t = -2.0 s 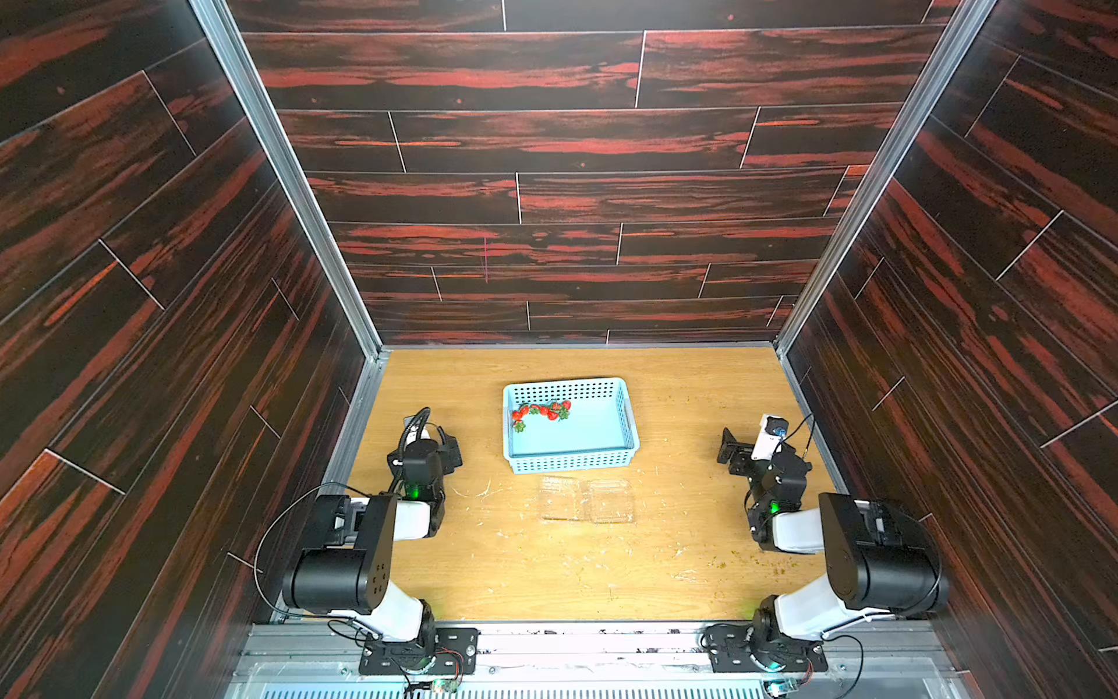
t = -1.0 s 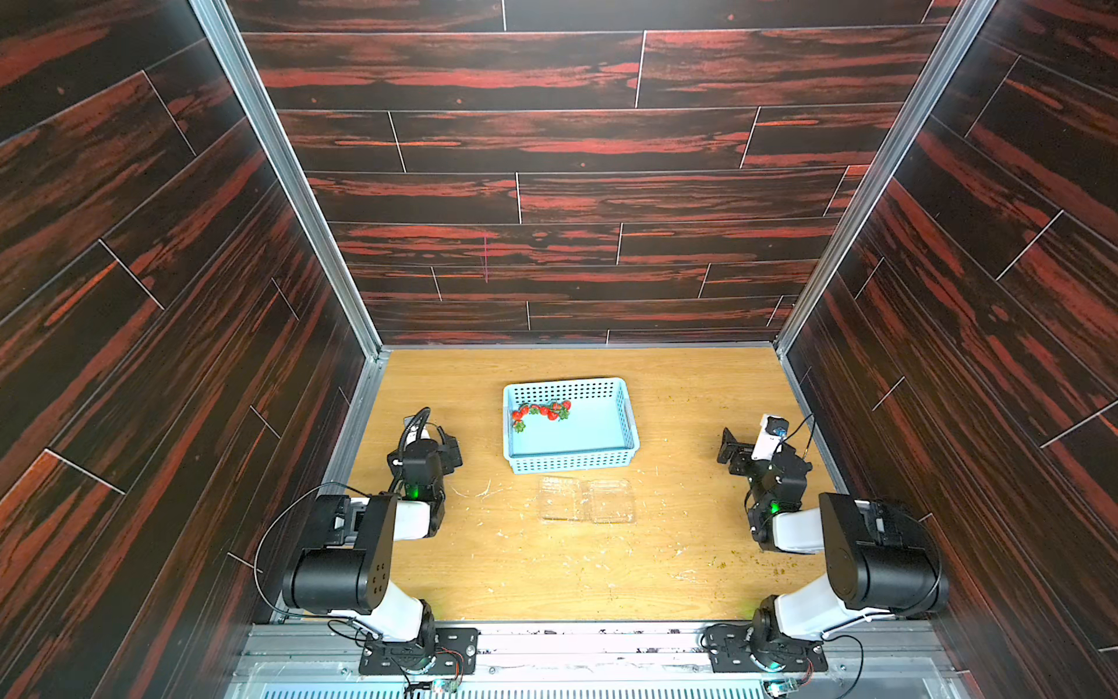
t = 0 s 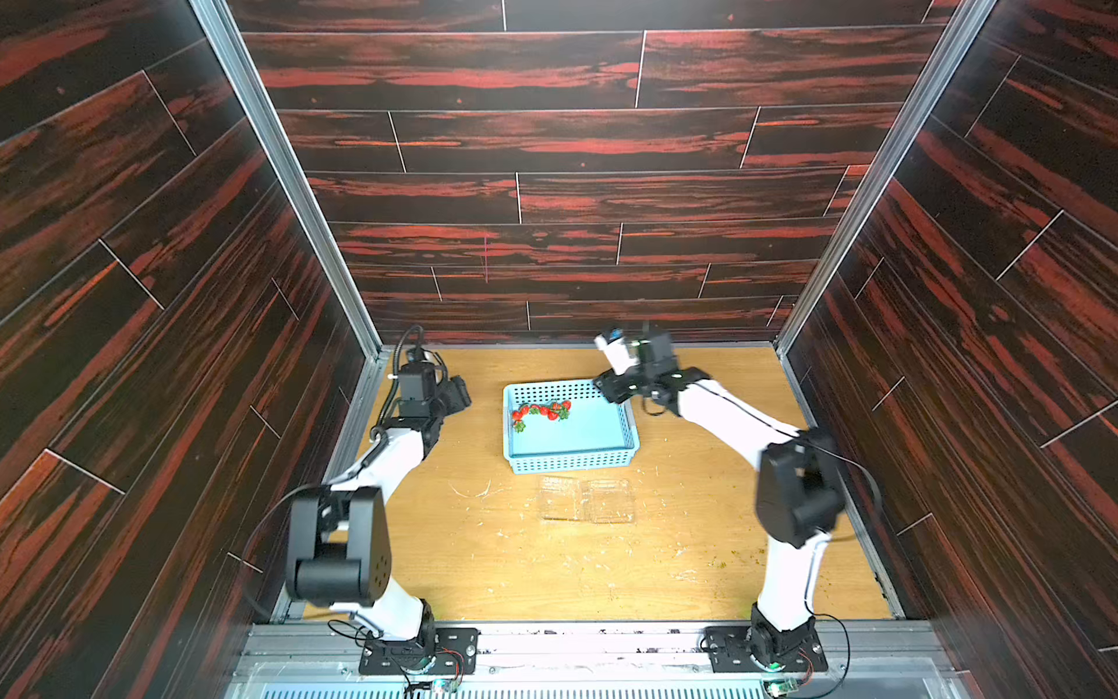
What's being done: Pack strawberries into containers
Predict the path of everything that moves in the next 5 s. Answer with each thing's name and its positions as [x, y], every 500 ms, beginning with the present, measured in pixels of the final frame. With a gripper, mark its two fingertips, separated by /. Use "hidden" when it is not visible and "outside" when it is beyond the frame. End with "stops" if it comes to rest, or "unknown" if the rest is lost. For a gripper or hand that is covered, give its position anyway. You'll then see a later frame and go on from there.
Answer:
red strawberry: [562, 414] [562, 414] [562, 414] hidden hidden hidden hidden hidden [570, 428] [561, 492] [561, 514]
left gripper: [459, 377]/[468, 400] [476, 378]/[483, 397] [484, 384]/[491, 402] [494, 388]/[500, 404] [500, 391]/[501, 405] stops
right gripper: [604, 398]/[592, 379] [576, 409]/[564, 393] [570, 419]/[559, 405] [566, 421]/[556, 407] [561, 423]/[552, 409] [561, 425]/[552, 411] [561, 426]/[554, 413] [565, 427]/[560, 418] [574, 435]/[570, 423] [568, 499]/[563, 486] [568, 485]/[558, 470]

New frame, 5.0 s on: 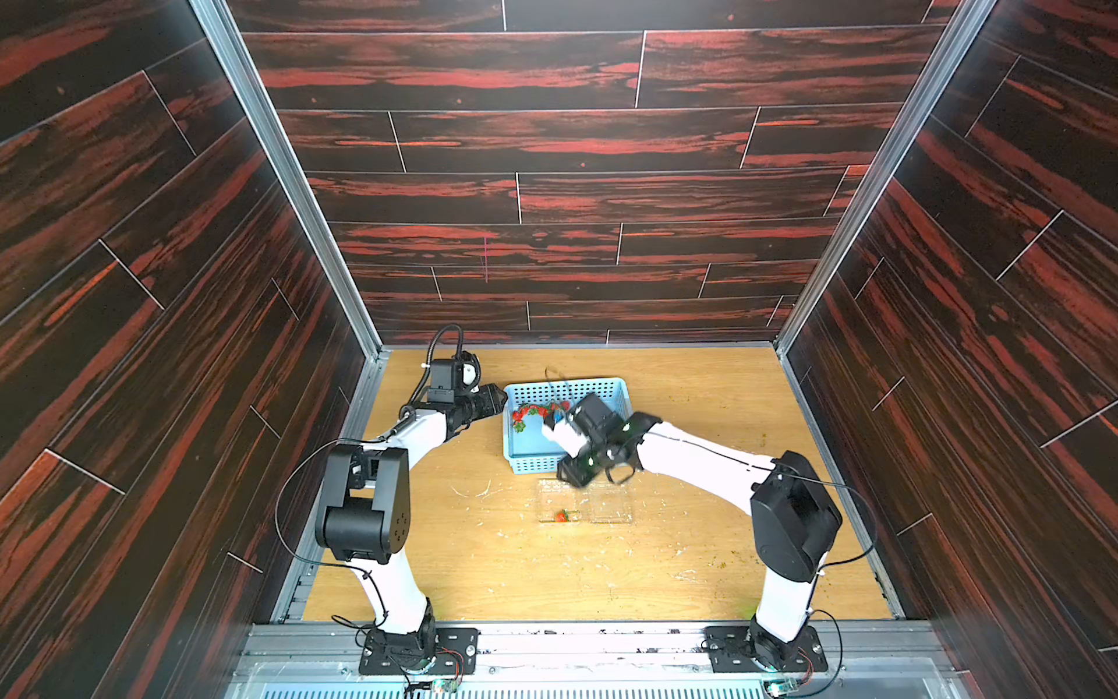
red strawberry: [548, 416] [548, 416] [548, 416] [548, 416] [556, 428] [560, 446] [562, 468] [558, 501] stops
right gripper: [568, 484]/[557, 468] [563, 421]/[553, 407] [559, 414]/[548, 402] [557, 412]/[548, 404] [560, 426]/[554, 419] [564, 444]/[557, 437] [567, 466]/[558, 458] [561, 481]/[549, 470] [555, 432]/[544, 418] [548, 421]/[539, 409] [542, 423]/[532, 411]

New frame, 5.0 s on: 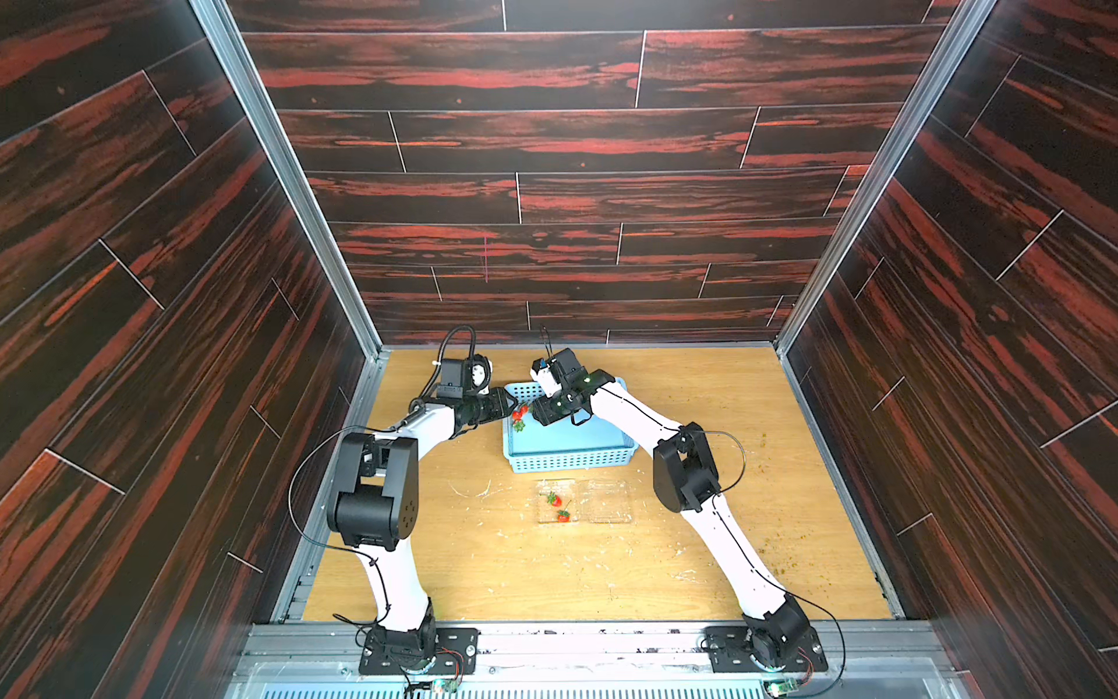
right gripper: [542, 423]/[531, 411] [545, 421]/[538, 412] [549, 418]/[544, 409] [559, 430]/[553, 423] [558, 495]/[550, 487] [557, 493]/[545, 481] [564, 414]/[554, 400] [559, 418]/[548, 404] [559, 418]/[550, 405] [562, 418]/[557, 409] [571, 416]/[564, 407]

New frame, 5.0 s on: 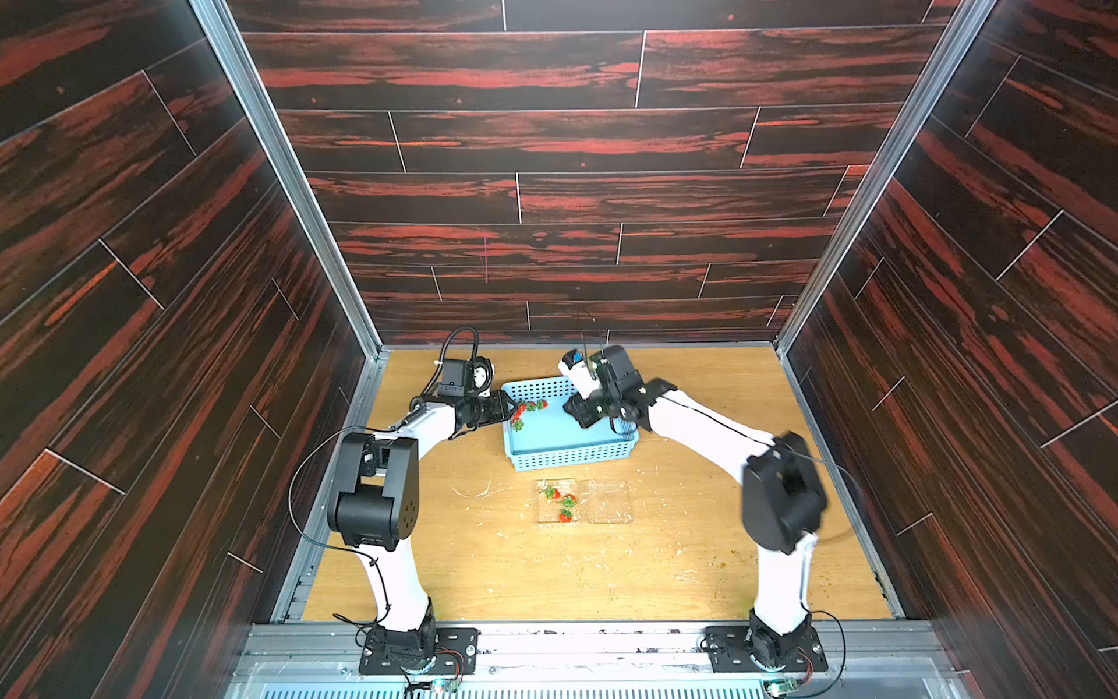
right gripper: [571, 416]/[564, 407] [559, 497]/[551, 487] [557, 467]/[545, 453] [540, 418]/[529, 404] [543, 412]/[535, 400] [540, 405]/[531, 395] [540, 410]/[531, 399] [544, 412]/[537, 404] [554, 417]/[547, 408] [564, 423]/[559, 416] [560, 480]/[554, 473]

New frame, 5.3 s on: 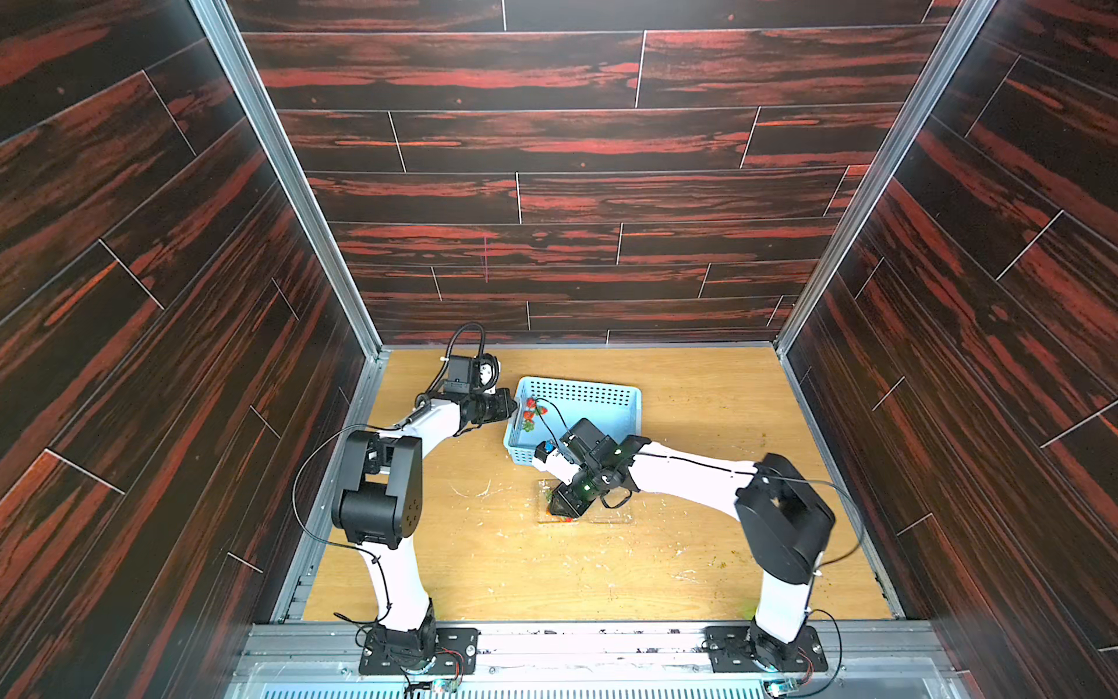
right gripper: [557, 514]/[550, 507] [552, 462]/[544, 452] [547, 420]/[536, 408] [540, 416]/[530, 406] [540, 418]/[532, 408] [542, 419]/[534, 410] [554, 423]/[545, 413] [561, 418]/[551, 406] [565, 421]/[556, 409] [569, 420]/[563, 411] [579, 415]/[574, 406]

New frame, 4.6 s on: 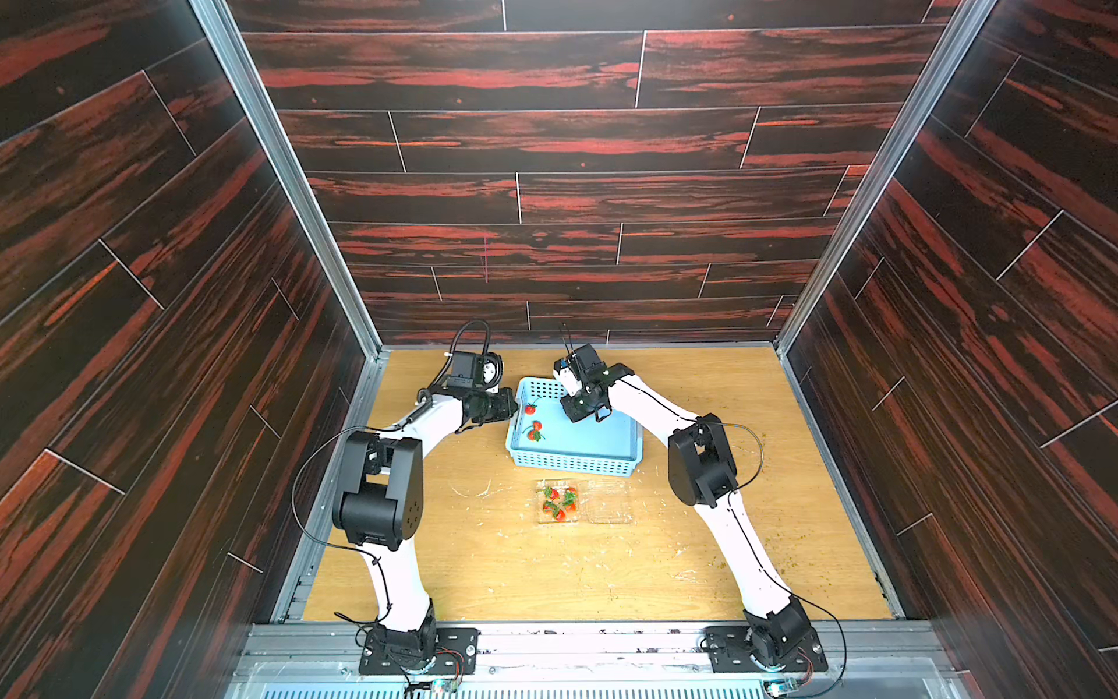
right gripper: [570, 419]/[564, 411] [582, 414]/[576, 405] [559, 476]/[550, 466] [555, 462]/[544, 449] [551, 426]/[540, 413] [547, 427]/[537, 416] [544, 434]/[534, 423] [545, 434]/[534, 423] [546, 432]/[536, 421] [557, 418]/[546, 404] [549, 425]/[539, 411]

